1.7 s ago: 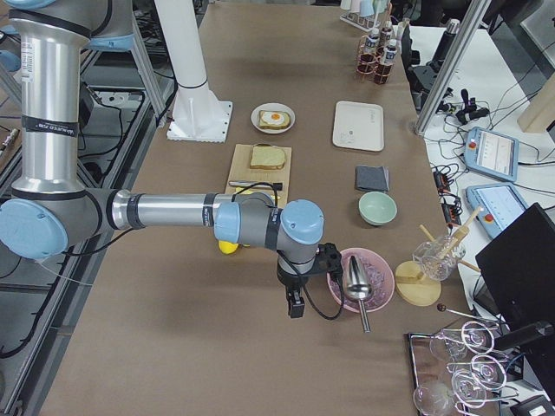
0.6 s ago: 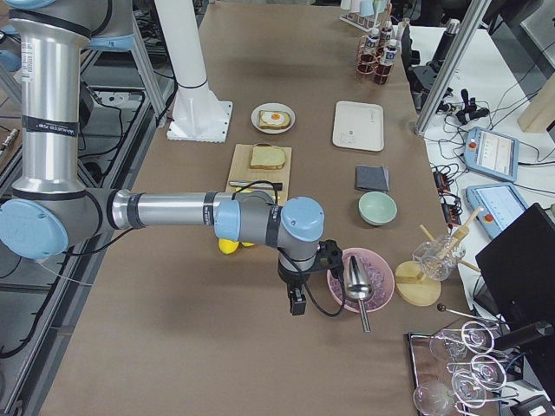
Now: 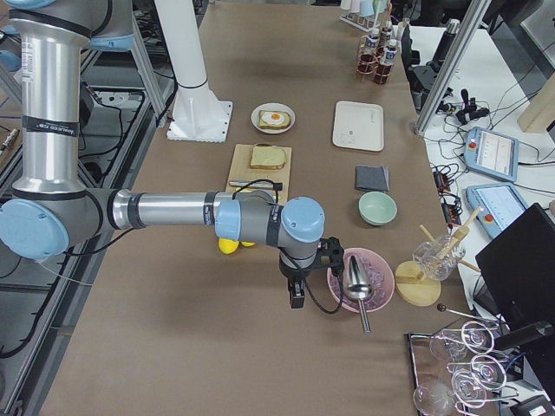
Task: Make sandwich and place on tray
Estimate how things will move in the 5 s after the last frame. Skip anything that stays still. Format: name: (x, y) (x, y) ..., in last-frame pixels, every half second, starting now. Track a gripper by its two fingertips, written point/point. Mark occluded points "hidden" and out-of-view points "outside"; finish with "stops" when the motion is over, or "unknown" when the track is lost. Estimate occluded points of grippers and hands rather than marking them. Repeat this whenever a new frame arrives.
robot's left gripper: outside outside outside outside outside outside outside (332, 4)/(326, 7) (326, 21)/(321, 23) (315, 46)/(310, 49) (308, 58)/(303, 61)
robot's right gripper: (291, 270)/(294, 301) (290, 270)/(294, 302) (292, 269)/(295, 300) (290, 270)/(294, 301) (291, 269)/(295, 301) (292, 268)/(296, 300) (298, 265)/(304, 296) (307, 233)/(313, 261) (312, 186)/(314, 210) (310, 162)/(308, 182) (292, 155)/(288, 173)

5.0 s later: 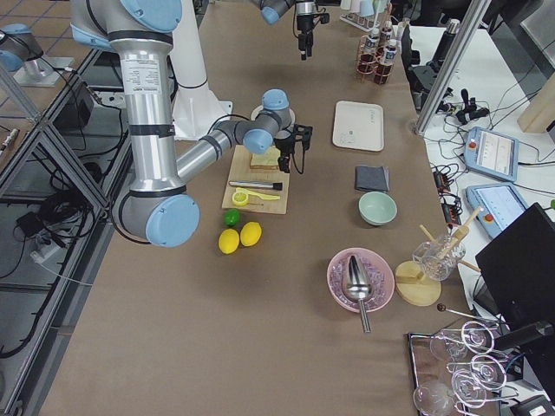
plain bread slice: (268, 157) (268, 157) (268, 157) (268, 157) (268, 157) (268, 156) (269, 155) (273, 147) (278, 135) (276, 125) (273, 116)
robot's right gripper: (293, 155)/(288, 173) (282, 156)/(278, 171) (277, 162)/(275, 170) (275, 165)/(274, 170) (275, 164)/(273, 171) (274, 166)/(274, 167) (277, 162)/(277, 163) (285, 152)/(285, 153) (287, 139)/(287, 140) (282, 125)/(282, 126) (275, 118)/(275, 119)

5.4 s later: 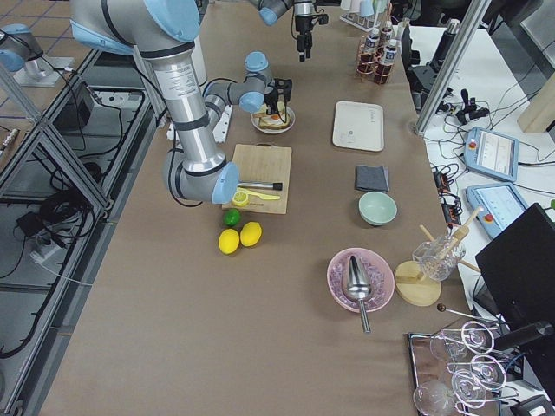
robot's left gripper: (307, 60)/(302, 63) (308, 61)/(302, 64) (309, 62)/(303, 65) (309, 62)/(304, 65) (309, 62)/(304, 65) (308, 63)/(303, 66) (309, 66)/(302, 67) (304, 71)/(299, 73) (296, 80)/(293, 84) (287, 89)/(283, 94) (278, 96)/(275, 102)
robot's right gripper: (276, 113)/(275, 114) (284, 113)/(284, 113) (285, 117)/(285, 117) (282, 118)/(282, 119) (282, 114)/(282, 120) (294, 109)/(292, 125) (310, 123)/(307, 140) (321, 152)/(321, 170) (314, 205)/(317, 229) (292, 264)/(298, 293) (291, 272)/(297, 303)

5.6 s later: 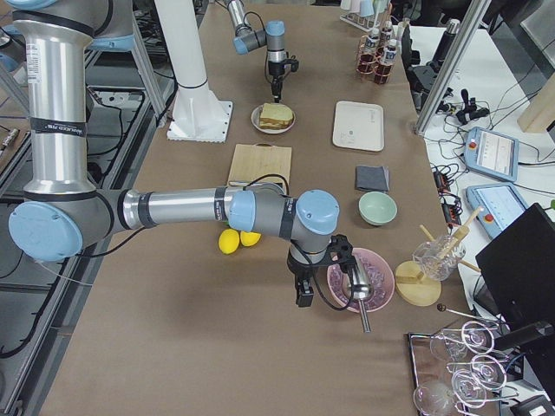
plain bread slice: (276, 113) (276, 113) (276, 113) (277, 112) (279, 110) (286, 107) (312, 106) (337, 106) (356, 109) (363, 115) (362, 119)
round white plate: (273, 119) (273, 119) (273, 119) (274, 118) (278, 116) (286, 113) (312, 111) (337, 111) (356, 114) (363, 119) (362, 122)
bread slice with fried egg: (274, 120) (274, 120) (274, 120) (275, 119) (279, 117) (286, 114) (312, 113) (338, 113) (356, 115) (363, 120) (363, 124)
robot's left gripper: (278, 101)/(276, 104) (276, 104)/(274, 106) (274, 106)/(272, 108) (273, 108)/(272, 110) (274, 109)/(274, 109) (287, 102)/(287, 102) (314, 96)/(314, 96) (341, 96)/(341, 96) (358, 100)/(358, 100) (361, 103)/(361, 104) (364, 100)/(364, 104)

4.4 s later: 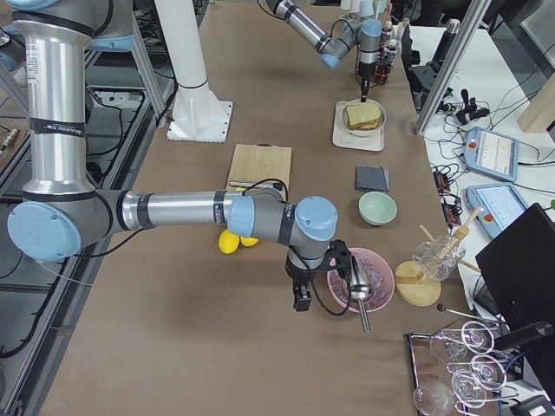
robot's left gripper: (361, 103)/(361, 103) (363, 102)/(363, 105) (361, 90)/(360, 96) (338, 68)/(336, 74) (320, 39)/(316, 44) (323, 7)/(317, 12) outside outside outside outside outside
robot's right gripper: (293, 274)/(297, 305) (294, 272)/(299, 304) (293, 273)/(298, 305) (288, 276)/(292, 308) (284, 280)/(287, 312) (283, 283)/(285, 316) (281, 286)/(283, 318) (277, 288)/(278, 321) stops

